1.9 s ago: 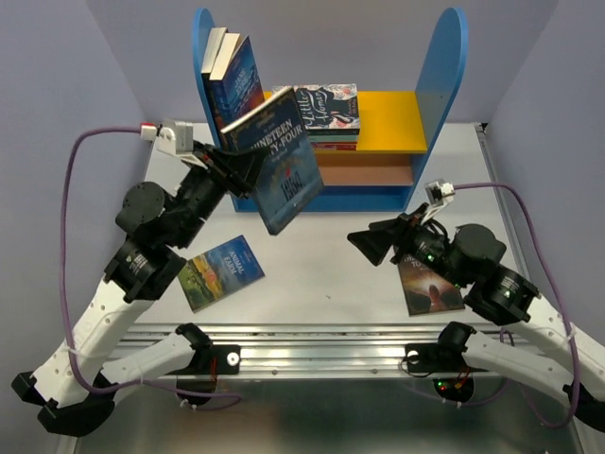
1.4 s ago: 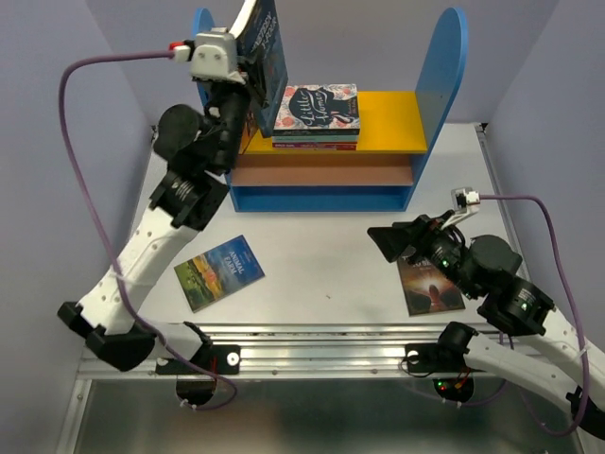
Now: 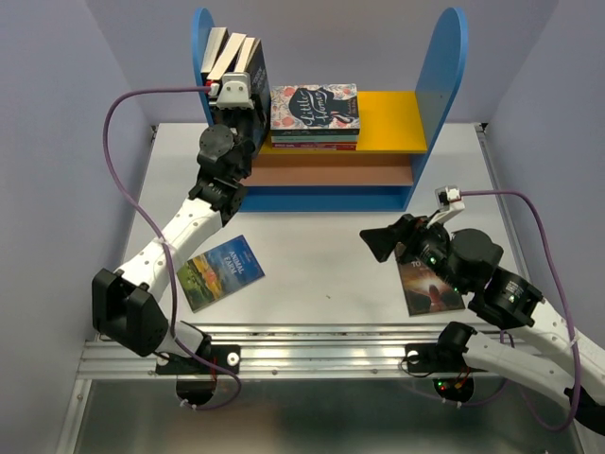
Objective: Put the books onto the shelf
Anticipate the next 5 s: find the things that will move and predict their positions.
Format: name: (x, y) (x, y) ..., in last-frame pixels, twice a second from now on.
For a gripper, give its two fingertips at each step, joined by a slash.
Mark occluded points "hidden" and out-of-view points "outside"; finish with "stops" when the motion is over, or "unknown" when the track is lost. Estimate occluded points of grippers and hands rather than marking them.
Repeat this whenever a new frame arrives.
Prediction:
robot's left gripper: (233, 83)/(253, 83) (229, 80)/(257, 79) (184, 54)/(227, 45) (209, 117)/(247, 113) (221, 122)/(247, 137) (228, 115)/(246, 135) (232, 102)/(249, 121) (222, 108)/(245, 122) (243, 117)/(268, 129) (233, 115)/(261, 127) (201, 188)/(229, 177)
robot's right gripper: (363, 228)/(388, 224) (360, 230)/(386, 226) (354, 234)/(380, 229) (351, 240)/(376, 234) (343, 243)/(368, 238) (334, 245)/(360, 239) (334, 246)/(359, 240) (334, 246)/(359, 240) (336, 247)/(361, 241) (336, 248)/(360, 241) (329, 257)/(353, 249)

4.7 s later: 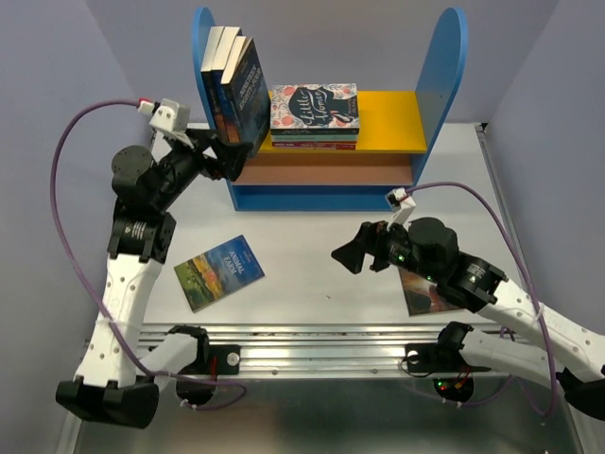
blue and green Animal Farm book: (219, 273) (219, 273) (219, 273) (222, 270) (261, 263) (309, 254) (319, 252) (319, 252) (319, 252) (328, 250) (327, 249)
robot's left gripper: (220, 132)/(251, 142) (192, 238)/(219, 219) (186, 276)/(202, 251) (180, 280)/(191, 252) (218, 269)/(237, 247) (297, 291)/(323, 276) (310, 298)/(338, 283) (273, 253)/(297, 236) (292, 256)/(301, 251) (301, 258)/(305, 257) (302, 259)/(305, 257)
robot's right gripper: (333, 250)/(357, 243) (330, 265)/(353, 257) (325, 276)/(345, 267) (327, 278)/(347, 269) (326, 280)/(346, 270) (332, 277)/(354, 271) (348, 271)/(369, 271) (360, 255)/(390, 262) (340, 251)/(369, 258) (326, 254)/(353, 261) (334, 251)/(348, 255)

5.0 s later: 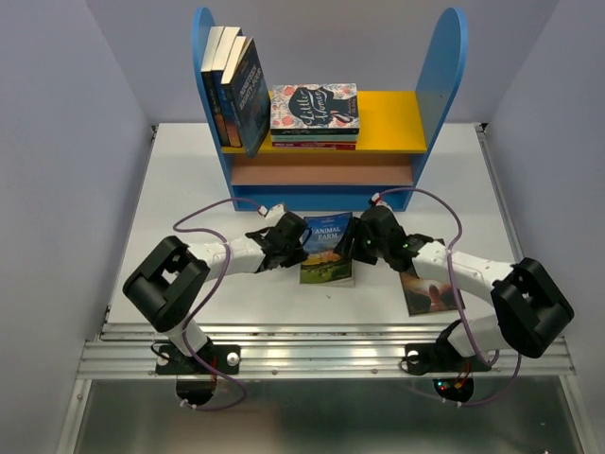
blue and green Animal Farm book: (327, 249) (325, 248) (325, 245) (331, 229) (334, 223) (327, 242) (321, 249) (301, 217) (272, 158) (247, 99) (246, 89)
robot's left gripper: (302, 259)/(305, 257) (300, 259)/(304, 258) (300, 260)/(304, 258) (291, 243)/(317, 230) (266, 227)/(285, 222) (284, 230)/(301, 231) (297, 228)/(302, 232) (297, 231)/(298, 231) (268, 165)/(270, 166) (243, 80)/(247, 80) (232, 62)/(235, 62)
robot's right gripper: (333, 251)/(348, 255) (334, 251)/(341, 253) (338, 257)/(338, 257) (344, 240)/(344, 240) (357, 240)/(357, 240) (353, 256)/(353, 256) (346, 262)/(346, 262) (344, 260)/(349, 249) (357, 243)/(375, 233) (364, 241)/(386, 234) (360, 234)/(383, 229)

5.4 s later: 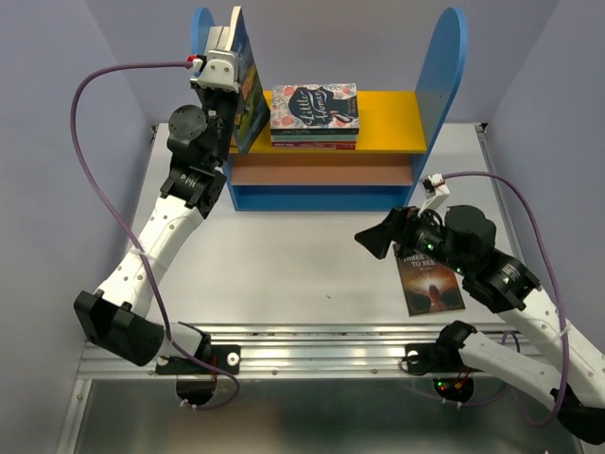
blue and green Animal Farm book: (245, 80) (245, 82) (249, 83) (257, 91) (260, 96) (258, 96) stops
robot's left gripper: (231, 62)/(234, 63) (231, 63)/(234, 64) (240, 66)/(243, 66) (254, 77)/(257, 78) (248, 83)/(251, 83) (242, 83)/(260, 85) (238, 78)/(265, 80) (200, 51)/(247, 47) (176, 79)/(222, 73) (267, 156)/(294, 171) (255, 130)/(277, 152)
robot's right gripper: (356, 233)/(380, 228) (356, 231)/(380, 226) (357, 231)/(381, 226) (362, 232)/(386, 226) (363, 233)/(387, 228) (360, 234)/(384, 229) (357, 236)/(380, 231) (352, 240)/(374, 234) (348, 243)/(370, 238) (347, 250)/(369, 246) (343, 249)/(365, 245)

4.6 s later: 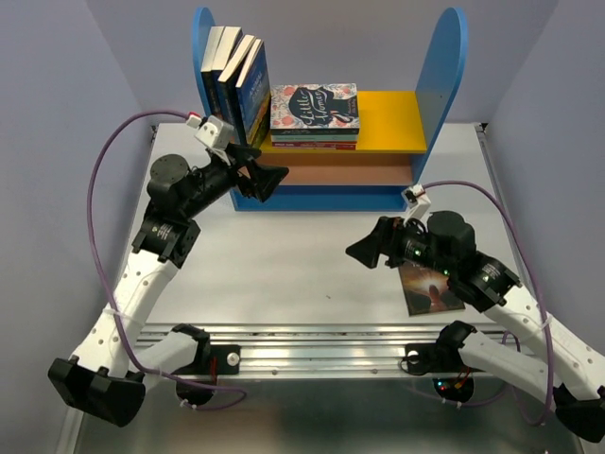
brown Three Days to See book: (428, 277) (428, 277) (428, 277) (428, 277) (428, 277) (428, 277) (428, 277) (428, 277) (400, 280) (375, 284) (366, 282)
robot's left gripper: (263, 151)/(289, 169) (252, 123)/(274, 145) (255, 117)/(275, 138) (256, 102)/(274, 126) (252, 103)/(270, 126) (216, 131)/(244, 154) (289, 246)/(310, 243) (301, 271)/(326, 265) (309, 275)/(335, 269) (317, 283)/(343, 278) (342, 280)/(343, 280)
robot's right gripper: (346, 249)/(368, 245) (343, 249)/(365, 244) (342, 247)/(364, 243) (344, 245)/(366, 240) (349, 242)/(372, 238) (392, 215)/(425, 224) (460, 226)/(483, 249) (442, 247)/(461, 271) (410, 251)/(428, 271) (379, 263)/(394, 283) (376, 259)/(391, 277)

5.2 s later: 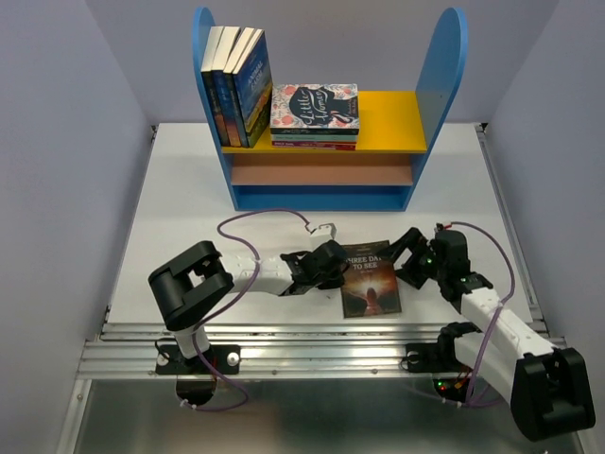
brown Three Days to See book: (367, 279) (370, 274) (371, 281) (372, 277) (371, 251) (371, 233) (370, 240) (369, 246) (350, 225) (320, 187) (252, 74)
robot's left gripper: (342, 281)/(343, 280) (346, 282)/(347, 282) (347, 283)/(347, 283) (347, 284)/(349, 284) (315, 239)/(342, 237) (301, 228)/(326, 237) (320, 221)/(343, 234) (335, 220)/(350, 232) (362, 226)/(362, 227) (324, 192)/(326, 193) (245, 57)/(249, 57)
robot's right gripper: (375, 253)/(391, 271) (371, 256)/(383, 267) (378, 274)/(384, 277) (378, 284)/(378, 285) (378, 238)/(379, 238) (380, 241)/(380, 240) (379, 247)/(379, 246) (381, 249)/(380, 249) (378, 249)/(378, 249) (378, 236)/(387, 216) (381, 228)/(401, 216)

